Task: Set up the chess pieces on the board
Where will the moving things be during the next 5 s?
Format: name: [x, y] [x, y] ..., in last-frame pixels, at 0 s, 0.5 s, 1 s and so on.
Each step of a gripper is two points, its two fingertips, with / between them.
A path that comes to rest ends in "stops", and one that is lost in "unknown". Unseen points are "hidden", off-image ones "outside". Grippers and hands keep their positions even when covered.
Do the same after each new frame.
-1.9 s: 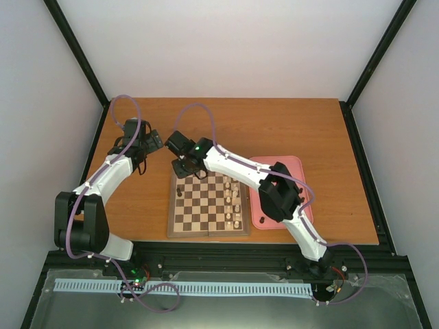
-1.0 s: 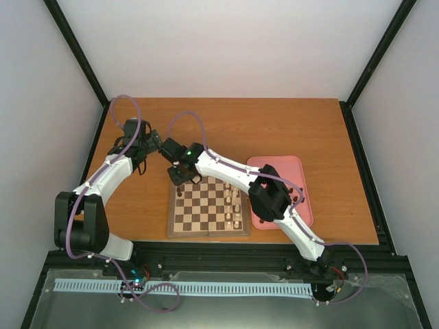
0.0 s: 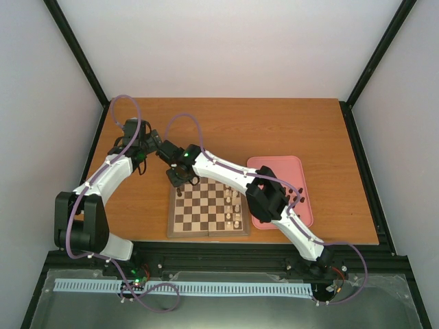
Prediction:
robot's right gripper: [179, 179]/[181, 178] [180, 180]/[182, 179] [179, 181]/[183, 179] [178, 180]/[185, 176] [184, 172]/[197, 165] [247, 173]/[262, 171] [278, 199]/[292, 200] [276, 213]/[287, 214] [275, 216]/[285, 216] stops

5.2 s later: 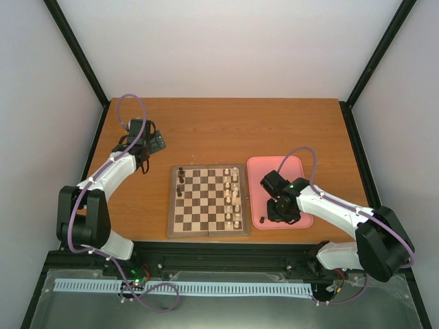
robot's right gripper: [278, 217]/[280, 217] [276, 205]/[278, 205] [233, 174]/[236, 174] [190, 166]/[192, 165] [178, 182]/[180, 181] [178, 182]/[180, 181] [178, 184]/[179, 183] stops

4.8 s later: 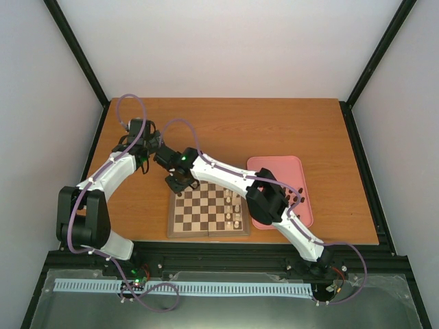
robot's right gripper: [178, 187]/[183, 183] [177, 182]/[183, 177] [194, 171]/[203, 165] [258, 189]/[270, 185] [267, 201]/[281, 199] [268, 200]/[276, 199] [272, 199]/[275, 198] [231, 178]/[234, 177] [187, 195]/[190, 193] [178, 198]/[180, 196] [176, 200]/[178, 198]

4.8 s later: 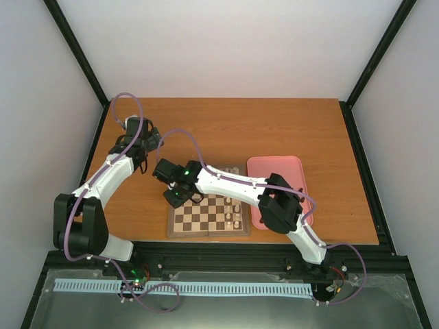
robot's right gripper: [176, 200]/[178, 198] [176, 200]/[178, 198] [175, 205]/[178, 203] [177, 202]/[180, 200] [177, 200]/[179, 198] [176, 202]/[181, 198] [176, 204]/[186, 195] [199, 182]/[215, 173] [263, 201]/[280, 198] [277, 216]/[292, 216] [281, 214]/[294, 215]

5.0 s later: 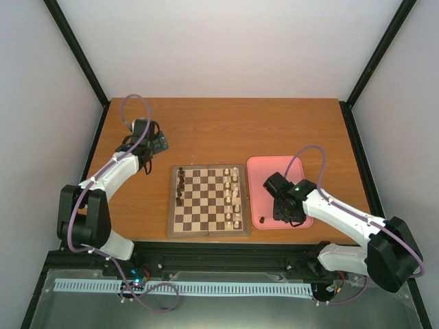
robot's right gripper: [281, 214]/[294, 215] [282, 219]/[293, 221] [284, 219]/[292, 220] [286, 220]/[290, 221] [280, 203]/[283, 203] [229, 184]/[232, 183] [189, 206]/[192, 204] [180, 209]/[183, 207] [179, 212]/[182, 210] stops

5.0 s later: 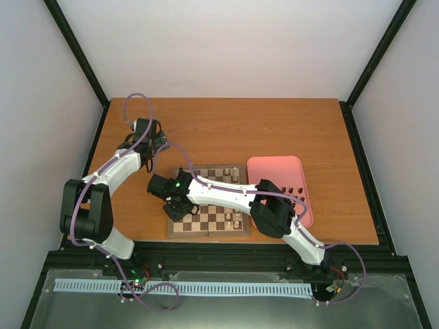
robot's right gripper: [179, 214]/[182, 211] [178, 215]/[184, 210] [176, 216]/[182, 210] [176, 214]/[182, 208] [179, 216]/[186, 210] [174, 212]/[182, 205] [205, 194]/[217, 186] [272, 200]/[287, 199] [289, 215]/[301, 217] [293, 213]/[302, 216] [293, 216]/[302, 219]

